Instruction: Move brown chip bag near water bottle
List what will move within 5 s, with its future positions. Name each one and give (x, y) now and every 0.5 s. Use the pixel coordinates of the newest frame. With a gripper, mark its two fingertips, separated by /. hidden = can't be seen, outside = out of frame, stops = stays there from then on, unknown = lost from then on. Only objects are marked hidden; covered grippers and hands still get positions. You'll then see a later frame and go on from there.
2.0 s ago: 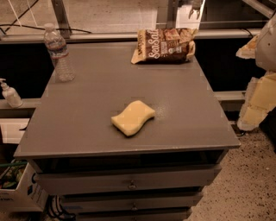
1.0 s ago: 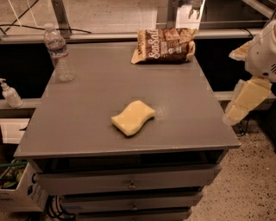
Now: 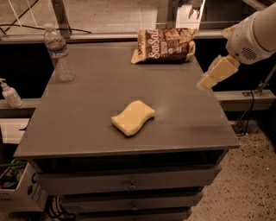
brown chip bag: (165, 46) (165, 46) (165, 46) (165, 46) (165, 46) (165, 46) (165, 46) (162, 46) (158, 47) (155, 49) (144, 51)
robot gripper: (200, 86)/(223, 33) (194, 81)/(220, 33) (188, 76)/(218, 32) (181, 70)/(207, 32) (174, 64)/(196, 33) (168, 58)/(186, 33) (163, 54)/(179, 33) (165, 51)/(178, 35) (166, 48)/(176, 37) (167, 45)/(172, 39) (159, 44)/(162, 39)

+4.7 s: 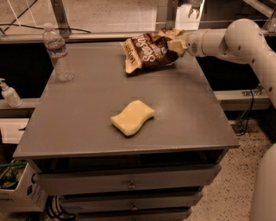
brown chip bag: (154, 50) (139, 51) (127, 51) (119, 53) (113, 55) (109, 58) (106, 60) (104, 61) stops
robot gripper: (168, 44)/(171, 39) (154, 44)/(158, 39) (143, 43)/(146, 38) (133, 45)/(136, 40) (127, 47)/(130, 43) (122, 50)/(125, 46) (119, 53)/(122, 48) (118, 55)/(121, 50) (117, 56)/(120, 50) (115, 59)/(123, 49) (106, 66)/(127, 45)

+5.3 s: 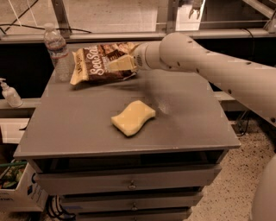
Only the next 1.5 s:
robot gripper: (107, 66)/(129, 44) (117, 64)/(137, 42) (135, 63)/(156, 39) (149, 63)/(172, 36)

